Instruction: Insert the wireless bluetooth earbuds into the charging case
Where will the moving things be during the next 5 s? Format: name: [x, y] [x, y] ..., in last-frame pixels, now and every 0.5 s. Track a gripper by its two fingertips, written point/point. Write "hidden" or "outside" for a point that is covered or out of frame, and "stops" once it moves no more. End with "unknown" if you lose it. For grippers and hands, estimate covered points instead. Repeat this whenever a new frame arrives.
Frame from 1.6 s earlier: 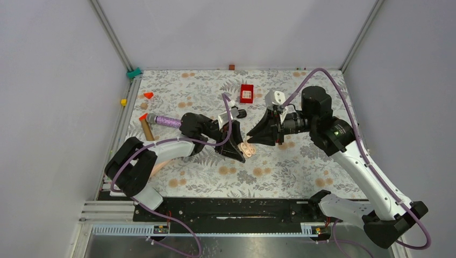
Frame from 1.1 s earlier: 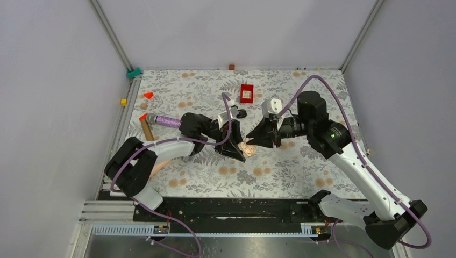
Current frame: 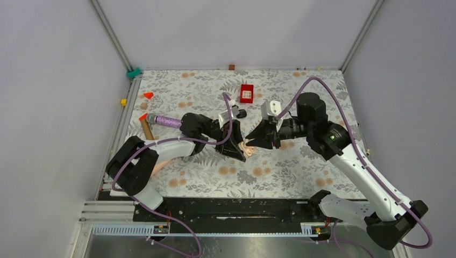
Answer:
pink charging case: [247, 148] [247, 148] [247, 148] [247, 148] [246, 147] [246, 148] [247, 150] [247, 151] [247, 151] [247, 145] [244, 136]
pink earbud: [245, 142] [244, 143] [244, 144] [244, 145] [243, 146] [243, 146] [244, 148] [244, 149] [244, 149] [244, 143] [241, 134]
robot's left gripper: [249, 156]/[247, 159] [249, 156]/[247, 159] [249, 156]/[246, 159] [249, 156]/[246, 159] [249, 155]/[246, 158] [249, 155]/[246, 158] [249, 159]/[246, 161] [249, 159]/[246, 162] [249, 159]/[246, 162] [249, 156]/[246, 159] [248, 143]/[246, 146]
robot's right gripper: [246, 143]/[245, 139] [244, 143]/[244, 138] [244, 144]/[243, 139] [245, 150]/[244, 143] [245, 149]/[244, 142] [244, 148]/[244, 141] [245, 146]/[244, 136] [246, 147]/[245, 138] [247, 145]/[246, 129] [251, 154]/[249, 135] [242, 146]/[243, 131]

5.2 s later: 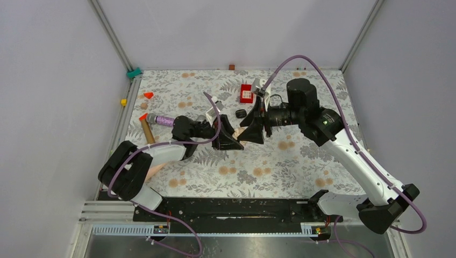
pink charging case: [241, 134] [237, 130] [235, 128] [234, 128] [233, 128] [233, 129] stops
pink earbud: [238, 132] [234, 128] [231, 125] [230, 125] [229, 125] [229, 127] [229, 129] [229, 129] hidden hidden hidden
robot's left gripper: [245, 143]/[244, 146] [242, 133]/[242, 136] [242, 132]/[241, 136] [241, 132]/[241, 135] [241, 132]/[240, 136] [240, 136]/[240, 139] stops
robot's right gripper: [237, 138]/[240, 125] [230, 129]/[234, 121] [229, 128]/[234, 120] [227, 130]/[232, 122] [227, 131]/[231, 122] [227, 134]/[230, 125] [227, 137]/[229, 126] [227, 139]/[229, 127] [227, 138]/[228, 125] stops

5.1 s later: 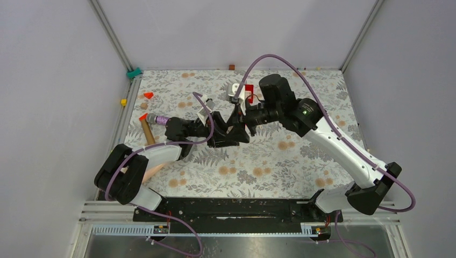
robot's left gripper: [241, 138]/[240, 142] [241, 139]/[240, 142] [240, 138]/[239, 141] [240, 138]/[239, 141] [241, 135]/[240, 138] [240, 131]/[240, 135] [239, 130]/[239, 134] [238, 129]/[238, 133] [238, 129]/[238, 133] [237, 131]/[236, 135] [236, 132]/[235, 136]
robot's right gripper: [224, 139]/[226, 125] [225, 142]/[226, 128] [232, 145]/[233, 131] [230, 133]/[232, 118] [223, 128]/[229, 120] [225, 124]/[233, 118] [226, 123]/[231, 119] [227, 124]/[231, 121] [227, 124]/[231, 120] [229, 125]/[232, 120] [229, 128]/[232, 120]

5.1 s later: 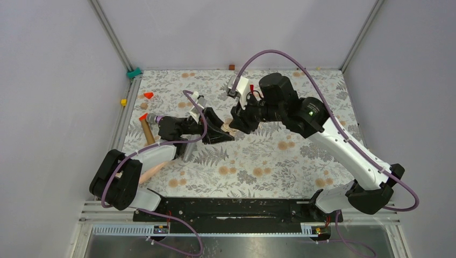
pink charging case: [229, 127] [229, 126] [225, 120] [220, 113] [220, 112] [220, 113] [221, 114] stops
pink earbud: [226, 126] [225, 125] [221, 119] [217, 112] [217, 111] [217, 112] [218, 113] stops
robot's left gripper: [236, 133]/[235, 137] [235, 131]/[234, 136] [230, 125]/[230, 129] [226, 118]/[226, 122] [226, 118]/[226, 121] [226, 118]/[226, 122] [228, 120]/[228, 123] stops
robot's right gripper: [230, 125]/[233, 117] [252, 117]/[262, 101] [265, 110]/[276, 100] [257, 116]/[267, 108] [254, 122]/[264, 114] [251, 123]/[261, 117] [251, 127]/[260, 122] [253, 127]/[261, 122] [256, 127]/[262, 121] stops

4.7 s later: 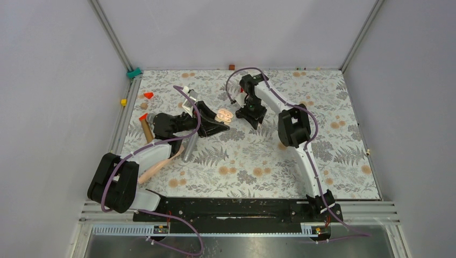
pink earbud: [259, 125] [259, 126] [259, 126] hidden hidden hidden [250, 111] [242, 113] [235, 115] stops
robot's right gripper: [256, 129]/[260, 123] [257, 128]/[260, 124] [257, 127]/[259, 125] [259, 119]/[260, 116] [263, 104]/[266, 101] [260, 104]/[263, 101] [250, 107]/[253, 104] [238, 112]/[240, 109] [235, 114]/[237, 111] stops

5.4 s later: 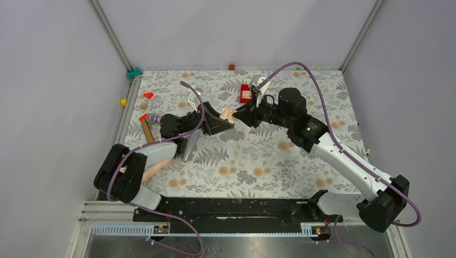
pink charging case: [227, 115] [226, 114] [226, 114] [226, 114] [226, 113] [226, 113] [226, 114] [226, 115] [229, 122] [235, 132] [237, 135]
pink earbud: [224, 114] [223, 114] [222, 113] [222, 113] [222, 113] [222, 113] [222, 113] [222, 115] [225, 121] [231, 131] [233, 134]
pink earbud: [232, 115] [231, 115] [231, 115] [230, 116] [230, 117] [229, 116] [228, 117] [228, 118] [231, 125] [236, 135] [238, 139]
robot's left gripper: [234, 122]/[234, 124] [234, 122]/[233, 124] [232, 120]/[232, 123] [232, 121]/[232, 123] [232, 120]/[232, 122] [231, 120]/[231, 122] [230, 118]/[230, 120] [231, 118]/[231, 121] [236, 131]/[235, 135] [240, 139]/[238, 143] [242, 142]/[240, 146]
robot's right gripper: [233, 114]/[236, 111] [232, 114]/[235, 111] [232, 114]/[234, 111] [231, 115]/[233, 112] [232, 115]/[234, 112] [229, 118]/[233, 112] [227, 126]/[232, 114] [231, 124]/[236, 113] [243, 123]/[246, 109] [245, 141]/[243, 129] [241, 147]/[238, 136]

